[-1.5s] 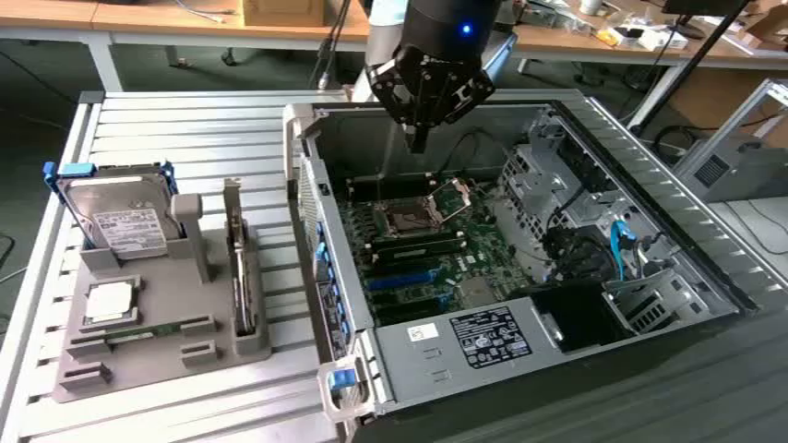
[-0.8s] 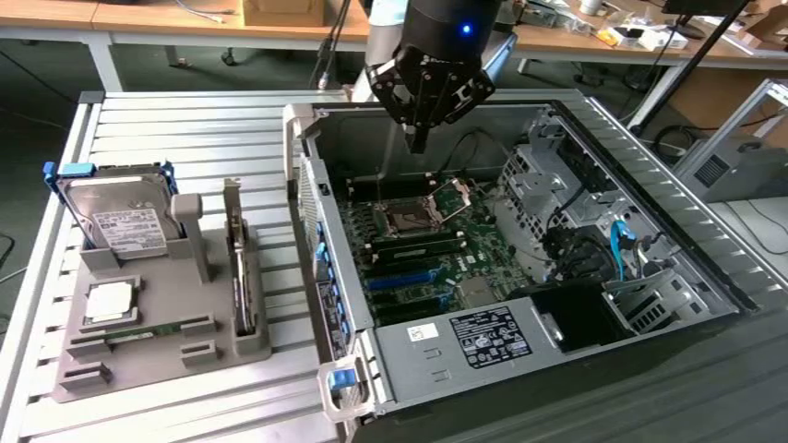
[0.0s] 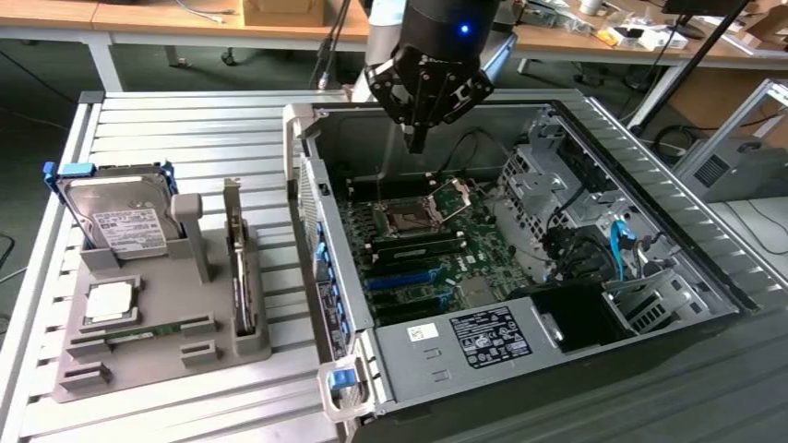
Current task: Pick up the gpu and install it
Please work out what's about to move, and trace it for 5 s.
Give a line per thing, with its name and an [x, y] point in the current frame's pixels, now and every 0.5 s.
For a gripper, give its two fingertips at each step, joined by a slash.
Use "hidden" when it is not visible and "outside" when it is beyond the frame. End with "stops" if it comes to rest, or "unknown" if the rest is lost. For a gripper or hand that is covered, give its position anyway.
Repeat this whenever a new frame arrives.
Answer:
gripper: [411, 146]/[411, 146] [403, 147]/[403, 147] [388, 148]/[388, 148] [373, 149]/[372, 149] [354, 150]/[353, 150] [335, 151]/[334, 151] [317, 152]/[316, 152] [293, 153]/[292, 153] [273, 154]/[273, 154] [257, 155]/[256, 155] [239, 156]/[238, 156]

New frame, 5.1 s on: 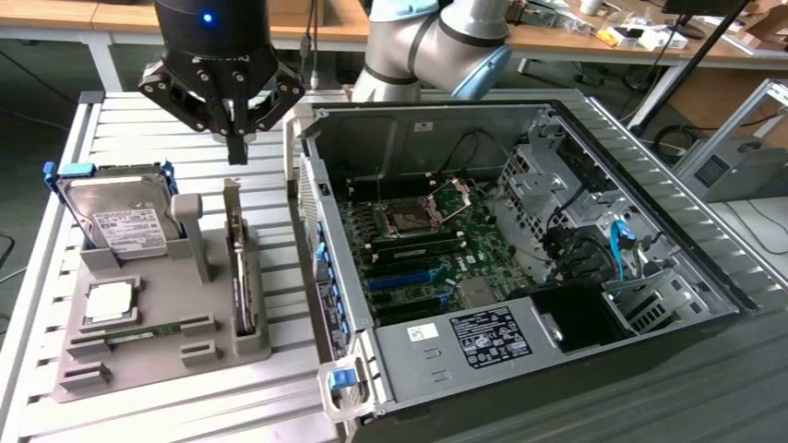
gripper: [238, 156]/[237, 156] [237, 156]/[237, 156] [236, 160]/[235, 160] [233, 166]/[232, 166] [231, 170]/[231, 170] [231, 176]/[230, 176] [230, 182]/[229, 183] [230, 189]/[229, 189] [230, 194]/[229, 194] stops

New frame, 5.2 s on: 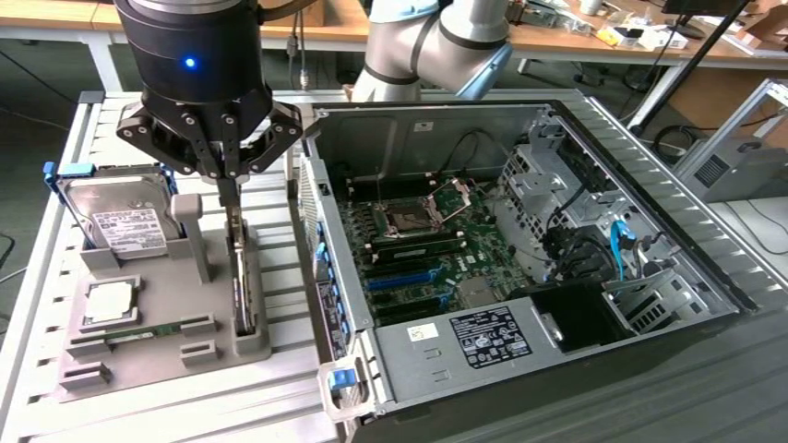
gripper: [230, 197]/[229, 197] [230, 197]/[229, 197] [244, 196]/[216, 197] [249, 198]/[210, 199] [250, 204]/[212, 206] [251, 211]/[213, 213] [251, 217]/[215, 219] [252, 225]/[216, 227] [251, 231]/[216, 233] [251, 237]/[216, 239] [251, 243]/[217, 245]

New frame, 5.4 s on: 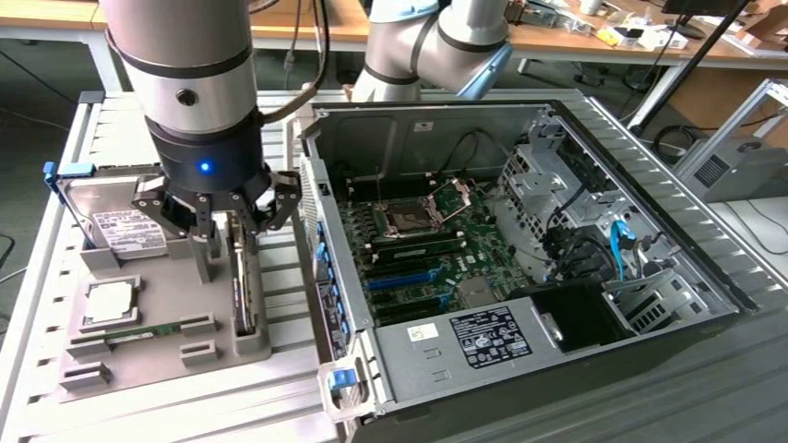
gripper: [251, 247]/[217, 250] [251, 253]/[218, 255] [251, 256]/[218, 258] [252, 256]/[218, 258] [255, 258]/[215, 261] [256, 263]/[216, 267] [256, 268]/[218, 272] stops

